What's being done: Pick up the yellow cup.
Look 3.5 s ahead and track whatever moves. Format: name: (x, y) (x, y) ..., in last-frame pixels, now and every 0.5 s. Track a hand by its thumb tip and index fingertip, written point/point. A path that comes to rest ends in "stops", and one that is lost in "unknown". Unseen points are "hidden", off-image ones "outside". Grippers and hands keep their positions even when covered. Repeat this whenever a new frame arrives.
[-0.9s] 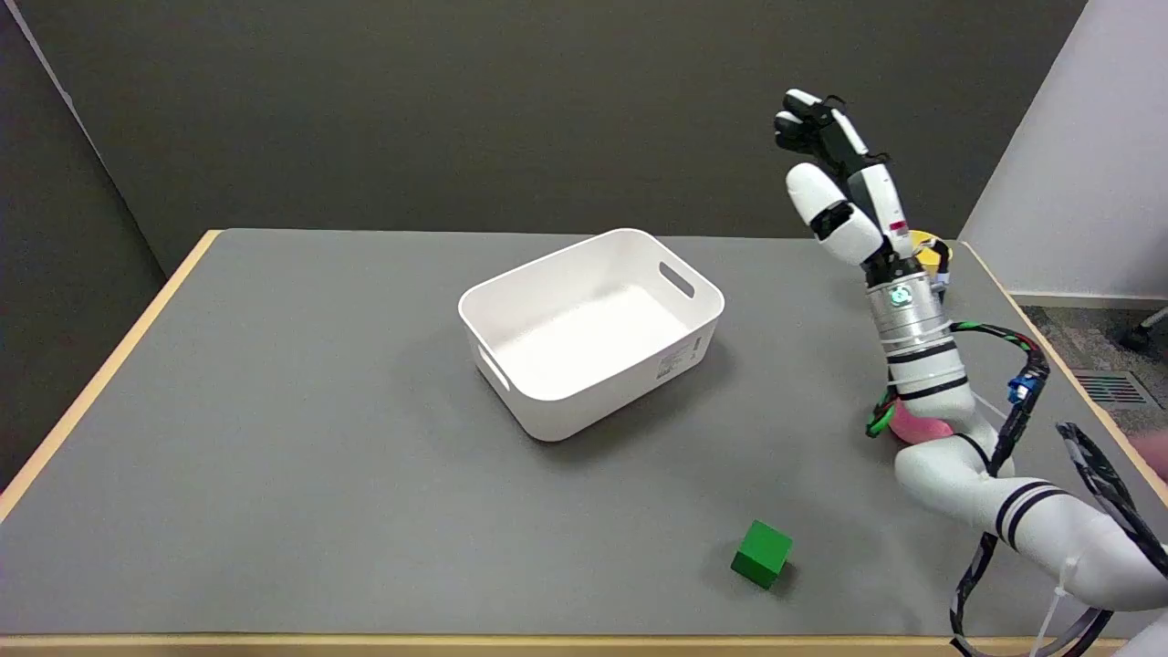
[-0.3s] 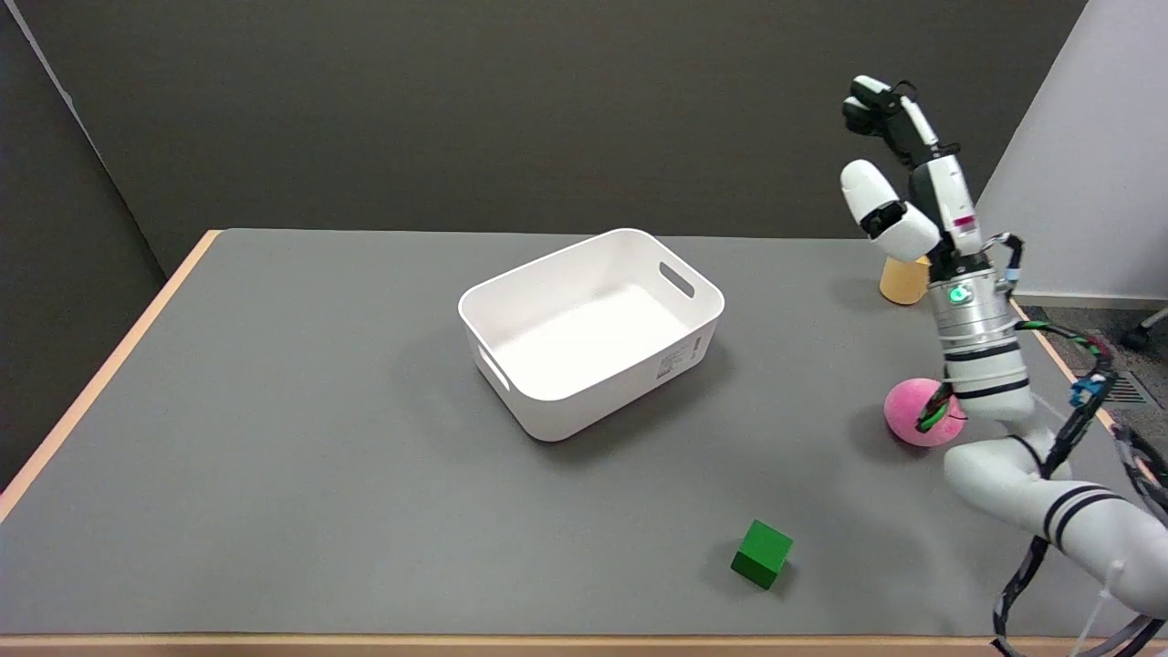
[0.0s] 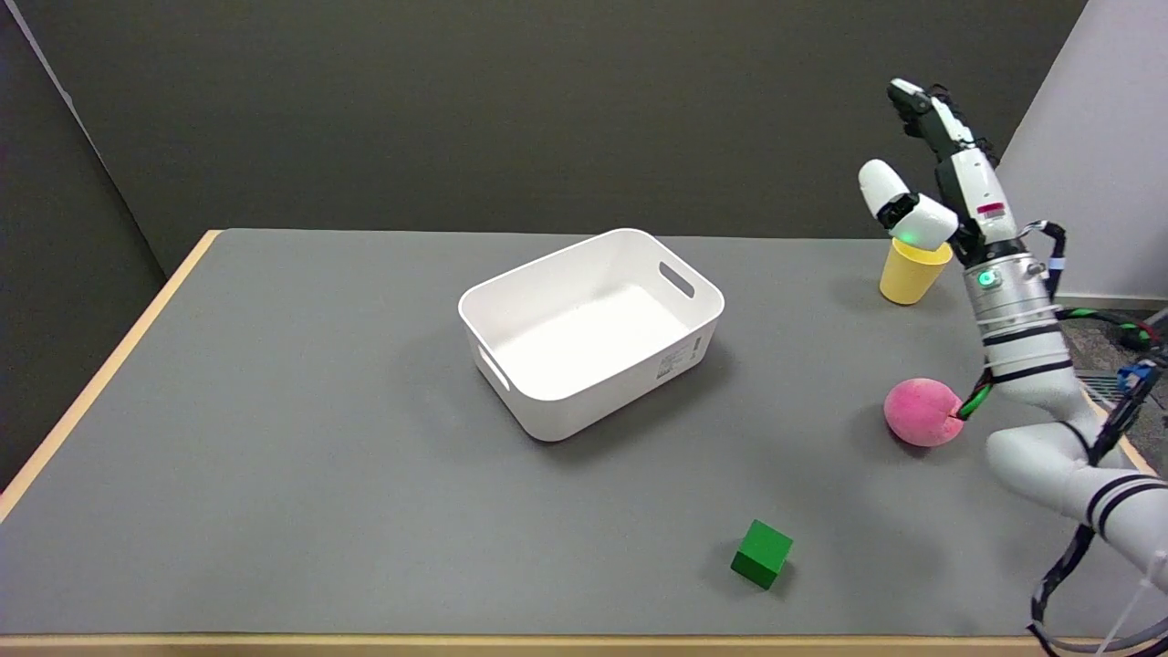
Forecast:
yellow cup: (912, 268) (912, 268) (912, 268) (912, 268) (912, 268) (910, 269) (895, 271) (880, 273)
five-fingered robot hand: (869, 168)/(894, 89) (900, 199)/(942, 141) (887, 214)/(927, 162) (880, 233)/(920, 185) (877, 250)/(915, 206) (876, 260)/(910, 219) (872, 279)/(890, 225) (857, 295)/(869, 231)

